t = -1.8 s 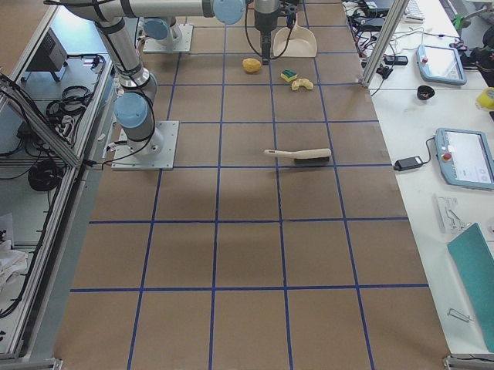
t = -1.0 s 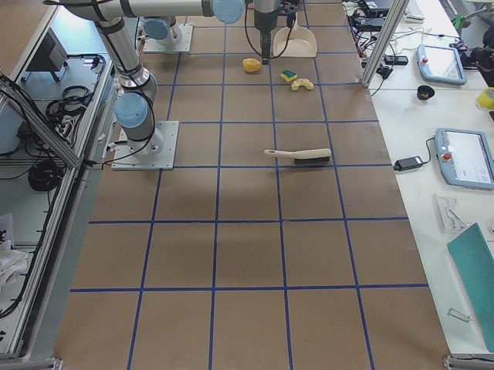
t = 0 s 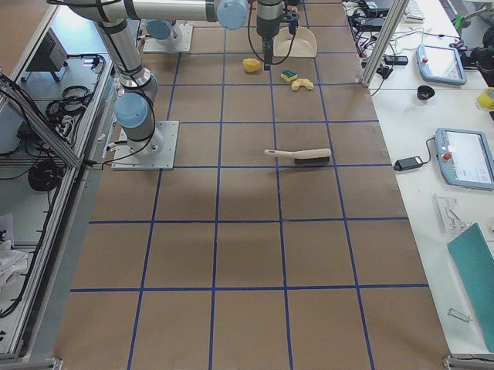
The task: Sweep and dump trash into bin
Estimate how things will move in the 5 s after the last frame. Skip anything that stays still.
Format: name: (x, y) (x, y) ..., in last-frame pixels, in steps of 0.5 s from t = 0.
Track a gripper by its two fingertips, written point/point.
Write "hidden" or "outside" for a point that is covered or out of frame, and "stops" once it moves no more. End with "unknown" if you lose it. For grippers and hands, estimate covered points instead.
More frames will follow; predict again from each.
robot's left gripper: outside outside outside outside (291, 4)/(305, 5) (293, 14)/(306, 14) (290, 19)/(303, 20) (287, 21)/(299, 22) (287, 22)/(297, 22) (293, 22)/(298, 22) (296, 21)/(301, 20)
robot's right gripper: (266, 54)/(267, 69) (271, 75)/(272, 92) (271, 102)/(273, 118) (279, 121)/(282, 138) (281, 140)/(283, 157) (278, 146)/(279, 162) (276, 150)/(278, 164) (278, 151)/(279, 162) (277, 152)/(278, 162) (278, 154)/(278, 160) (278, 156)/(278, 161)

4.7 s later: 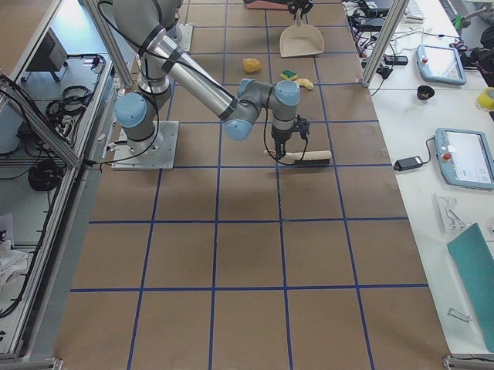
cream hand brush with dark bristles: (305, 157) (306, 143) (307, 129) (305, 116) (301, 105) (296, 93) (294, 84) (292, 74) (290, 65) (288, 70) (286, 74)
beige dustpan: (301, 39) (300, 45) (299, 50) (299, 54) (300, 56) (301, 59) (300, 61) (298, 63) (296, 65) (297, 61) (301, 50)
green and yellow sponge: (289, 76) hidden hidden hidden hidden (289, 77) hidden hidden hidden (290, 57) (294, 48)
curved yellow pastry piece: (303, 84) (303, 84) (303, 84) (303, 84) (303, 84) (303, 83) hidden hidden hidden (303, 63) (307, 53)
robot's left gripper: (294, 21)/(300, 21) (295, 23)/(301, 23) (294, 29)/(300, 29) (297, 32)/(302, 32) (298, 35)/(303, 35) (296, 37)/(301, 37) (293, 39)/(299, 39) (290, 41)/(296, 42) (291, 44)/(297, 45) (293, 41)/(299, 42) (297, 31)/(303, 32)
robot's right gripper: (278, 155)/(278, 160) (279, 155)/(280, 160) (284, 142)/(285, 146) (278, 109)/(279, 113) (272, 94)/(272, 98) (269, 84)/(268, 88) (269, 77)/(268, 80) (266, 65)/(265, 68) (267, 56)/(266, 59) (265, 63)/(265, 66) (263, 69)/(263, 71)

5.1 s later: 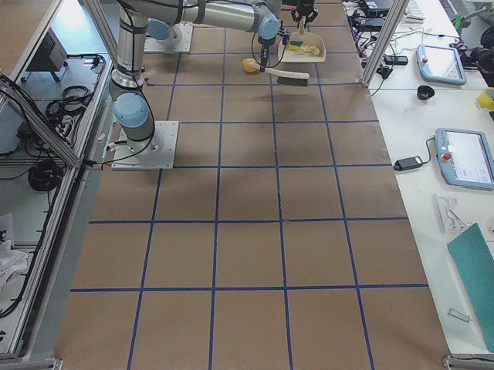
cream hand brush with dark bristles: (286, 76) (272, 76) (258, 76) (247, 76) (240, 74) (241, 70) (242, 65) (245, 58) (245, 57) (243, 62) (249, 69)
beige dustpan: (303, 47) (289, 42) (276, 38) (266, 37) (261, 41) (259, 45) (258, 49) (258, 53) (261, 53) (266, 50) (271, 40)
green and yellow sponge: (296, 45) (283, 41) (270, 36) (261, 35) (255, 38) (254, 42) (252, 47) (252, 50) (255, 51) (260, 50) (265, 41)
curved yellow pastry piece: (309, 50) (296, 46) (283, 41) (273, 40) (268, 42) (266, 47) (265, 51) (265, 53) (268, 53) (273, 52) hidden
round orange-yellow lump: (252, 66) (252, 66) (252, 66) (252, 66) (252, 65) (252, 65) (253, 64) (264, 61) (272, 57) (276, 55) (281, 45)
robot's left gripper: (299, 26)/(305, 26) (292, 10)/(298, 10) (274, 12)/(280, 13) (263, 20)/(268, 21) (256, 18)/(262, 19) (253, 23)/(258, 23) (251, 28)/(257, 28) (253, 31)/(258, 31) (258, 34)/(263, 34) (262, 35)/(268, 36) (269, 26)/(275, 25)
robot's right gripper: (260, 71)/(260, 74) (241, 72)/(241, 75) (230, 68)/(229, 71) (222, 63)/(221, 66) (216, 64)/(215, 67) (214, 60)/(213, 64) (219, 57)/(217, 60) (224, 47)/(222, 50) (224, 53)/(222, 56) (218, 58)/(217, 60) (222, 63)/(222, 65)

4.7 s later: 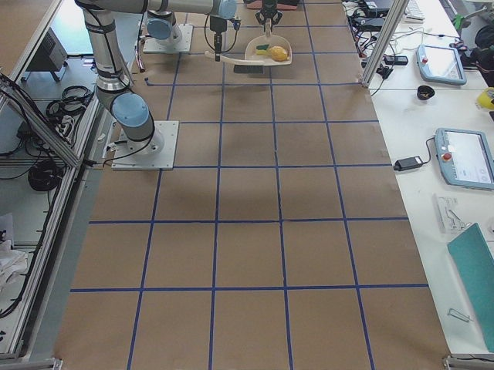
cream hand brush with dark bristles: (242, 65) (255, 72) (272, 86) (290, 106) (309, 125) (310, 136) (309, 145) (307, 154) stops
beige dustpan: (268, 49) (274, 34) hidden hidden hidden hidden hidden hidden hidden hidden hidden
green and yellow sponge: (262, 49) (268, 34) hidden hidden hidden hidden hidden hidden hidden hidden hidden
round orange-yellow lump: (278, 54) (284, 38) hidden hidden hidden hidden hidden hidden hidden hidden hidden
robot's left gripper: (264, 33)/(270, 33) (272, 18)/(278, 18) (272, 1)/(278, 1) outside outside outside outside outside outside outside outside
robot's right gripper: (217, 60)/(217, 62) (231, 66)/(231, 68) (254, 78)/(254, 82) (268, 104)/(268, 109) (280, 119)/(281, 124) (289, 141)/(290, 146) (285, 148)/(286, 153) (280, 149)/(280, 154) stops

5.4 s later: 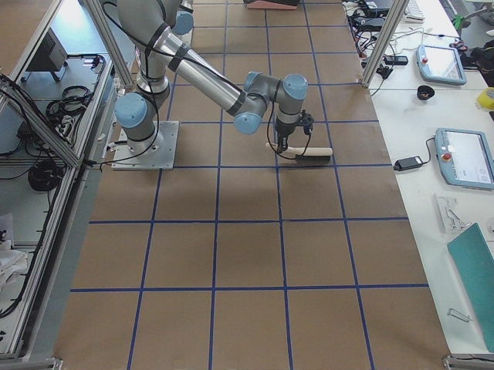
beige dustpan: hidden hidden hidden hidden hidden hidden (296, 16) (301, 28) (299, 34) (295, 38) (293, 39)
robot's left gripper: outside outside outside outside outside outside outside/(302, 0) (299, 12)/(304, 13) (294, 17)/(299, 17) (290, 17)/(295, 18) (287, 20)/(293, 21)
robot's right gripper: (279, 149)/(279, 154) (280, 148)/(280, 154) (280, 146)/(281, 155) (286, 136)/(288, 152) (283, 115)/(285, 132) (281, 92)/(282, 110) (276, 76)/(277, 93) (270, 62)/(271, 77) (266, 55)/(267, 71) stops

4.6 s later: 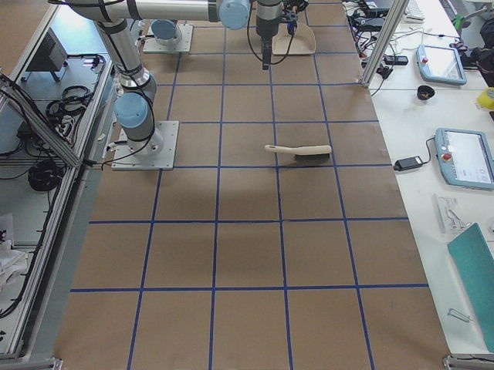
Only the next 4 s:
robot's left gripper: (290, 18)/(295, 18) (287, 20)/(293, 21) (286, 19)/(294, 20) (287, 14)/(300, 14) outside outside outside outside outside

